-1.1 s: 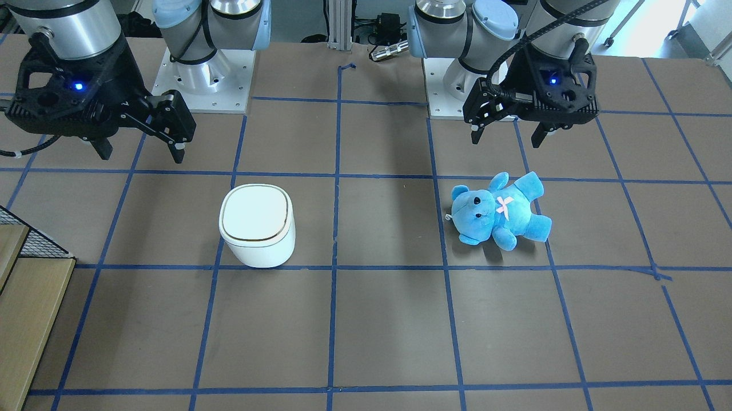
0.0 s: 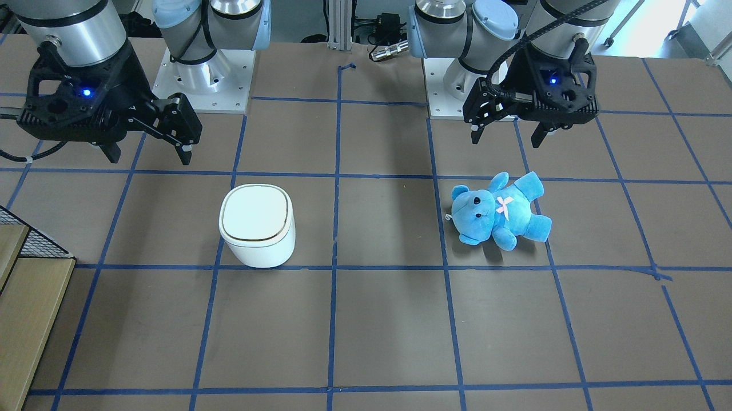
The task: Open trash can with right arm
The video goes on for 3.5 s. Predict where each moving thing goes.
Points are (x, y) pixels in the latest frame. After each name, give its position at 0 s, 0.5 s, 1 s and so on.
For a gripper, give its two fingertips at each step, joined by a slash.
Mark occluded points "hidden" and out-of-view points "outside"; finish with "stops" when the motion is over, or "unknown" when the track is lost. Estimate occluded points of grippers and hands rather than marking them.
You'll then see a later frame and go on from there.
left gripper: (116, 161)/(186, 164) (120, 168)/(186, 171) (137, 178)/(188, 179) (184, 192)/(196, 192) (213, 208)/(219, 208) (211, 203)/(229, 203) (184, 184)/(229, 183) (161, 168)/(229, 167)

